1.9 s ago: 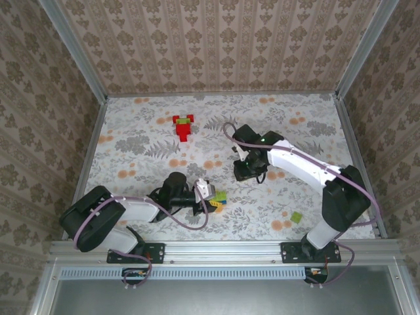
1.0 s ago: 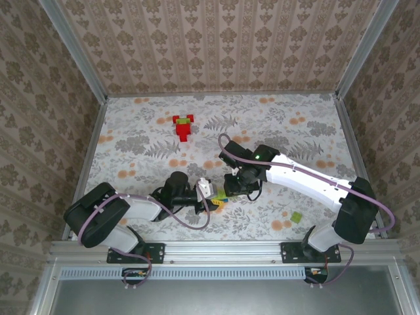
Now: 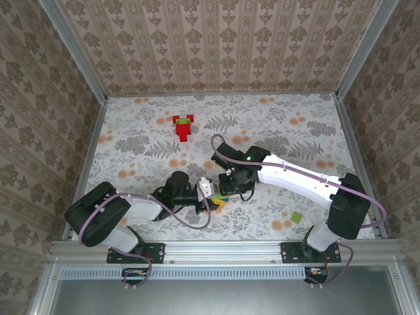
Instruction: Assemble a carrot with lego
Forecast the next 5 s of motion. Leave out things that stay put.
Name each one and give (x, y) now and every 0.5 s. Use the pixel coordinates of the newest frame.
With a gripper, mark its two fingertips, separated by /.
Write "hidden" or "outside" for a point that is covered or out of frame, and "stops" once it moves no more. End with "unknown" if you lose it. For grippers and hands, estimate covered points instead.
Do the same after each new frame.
robot's left gripper: (221, 194)/(223, 201) (222, 193)/(223, 201) (222, 193)/(224, 201) (222, 193)/(224, 200) (222, 192)/(224, 201) (217, 188)/(222, 211) stops
robot's right gripper: (226, 192)/(232, 191) (226, 192)/(233, 191) (227, 192)/(234, 191) (225, 194)/(241, 192) (226, 187)/(243, 185) (227, 190)/(245, 187) (222, 192)/(240, 189) (220, 192)/(238, 189) (221, 193)/(238, 190) (220, 190)/(237, 187) (225, 186)/(242, 182)

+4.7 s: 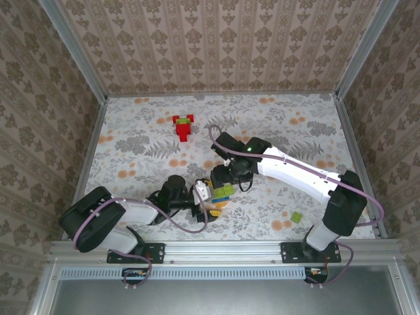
small green lego brick: (229, 190) (229, 189) (228, 187) (228, 186) (225, 182) (223, 179) (215, 179) (212, 181) stops
robot's left gripper: (215, 189)/(220, 211) (215, 188)/(220, 211) (212, 183)/(219, 205) (214, 185)/(220, 208) (214, 185)/(220, 208) (213, 185)/(220, 208) (213, 185)/(219, 208) (212, 185)/(219, 207) (209, 179)/(218, 201) (212, 176)/(219, 197) (215, 176)/(219, 198)
robot's right gripper: (217, 183)/(235, 180) (236, 198)/(254, 194) (235, 205)/(251, 201) (237, 197)/(254, 194) (239, 189)/(255, 187) (234, 181)/(251, 179) (225, 175)/(241, 172) (219, 174)/(234, 170) (236, 166)/(253, 163) (260, 182)/(279, 181) (278, 198)/(297, 202)

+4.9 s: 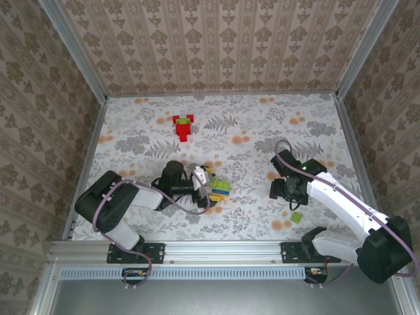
robot's left gripper: (215, 176)/(220, 197) (219, 177)/(222, 199) (223, 181)/(224, 196) stops
robot's right gripper: (276, 195)/(296, 199) (285, 203)/(304, 209) (288, 206)/(306, 212) (289, 210)/(306, 216) (290, 212)/(306, 218) (291, 212)/(305, 219) (291, 213)/(305, 219) (291, 215)/(305, 221) (292, 215)/(304, 219) (290, 212)/(303, 217) (275, 207)/(290, 215)

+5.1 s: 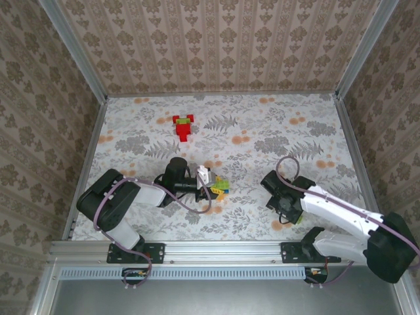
small green lego brick: (297, 219) hidden hidden hidden hidden hidden (377, 210) hidden hidden hidden (377, 208)
robot's left gripper: (222, 184)/(223, 191) (222, 183)/(223, 190) (222, 182)/(223, 189) (223, 182)/(224, 189) (223, 182)/(224, 189) (223, 181)/(224, 189) (223, 181)/(224, 188) (223, 180)/(224, 187) (223, 179)/(224, 186) (220, 177)/(222, 190) (216, 176)/(221, 197)
robot's right gripper: (275, 207)/(290, 216) (284, 211)/(297, 223) (289, 214)/(300, 227) (292, 213)/(300, 227) (295, 217)/(302, 229) (297, 218)/(303, 228) (289, 215)/(297, 226) (278, 181)/(289, 191) (279, 170)/(294, 178) (282, 170)/(298, 177) (298, 173)/(312, 183)

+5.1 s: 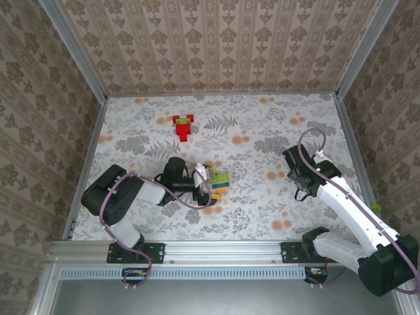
orange, blue and green lego stack: (221, 184) (221, 184) (221, 184) (221, 184) (221, 184) (221, 179) (220, 175) stops
small green lego brick: (211, 178) (211, 178) (211, 178) (211, 178) (211, 178) hidden hidden (214, 159) stops
robot's left gripper: (216, 176)/(220, 196) (207, 164)/(216, 186) (166, 149)/(188, 162) (126, 160)/(152, 159) (124, 165)/(150, 163) (124, 164)/(150, 162) (119, 164)/(145, 160) (118, 160)/(142, 158) (124, 153)/(147, 151) stops
robot's right gripper: (299, 174)/(313, 184) (283, 164)/(298, 172) (249, 161)/(265, 163) (234, 186)/(249, 182) (225, 188)/(240, 184) (218, 179)/(233, 174) (219, 172)/(235, 167) (248, 154)/(267, 152) (283, 149)/(304, 151) (298, 147)/(318, 151) (285, 148)/(308, 150)

